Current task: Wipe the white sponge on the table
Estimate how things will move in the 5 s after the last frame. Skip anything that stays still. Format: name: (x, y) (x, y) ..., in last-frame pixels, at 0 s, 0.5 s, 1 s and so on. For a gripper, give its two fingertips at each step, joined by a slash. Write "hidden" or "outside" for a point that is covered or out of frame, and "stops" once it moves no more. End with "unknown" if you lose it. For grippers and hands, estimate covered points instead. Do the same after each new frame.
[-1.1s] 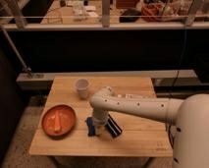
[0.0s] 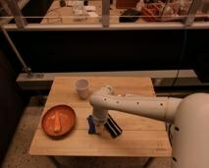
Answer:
dark blue sponge: (94, 125) (94, 124) (95, 123) (96, 123) (97, 122) (97, 122) (97, 122) stops
robot's right gripper: (98, 132)/(98, 129) (98, 131)/(98, 128) (99, 130)/(98, 127) (99, 129)/(99, 127) (99, 129)/(99, 126) (100, 128)/(100, 126) (100, 128)/(100, 125) (100, 128)/(100, 125) (100, 127)/(100, 125) stops

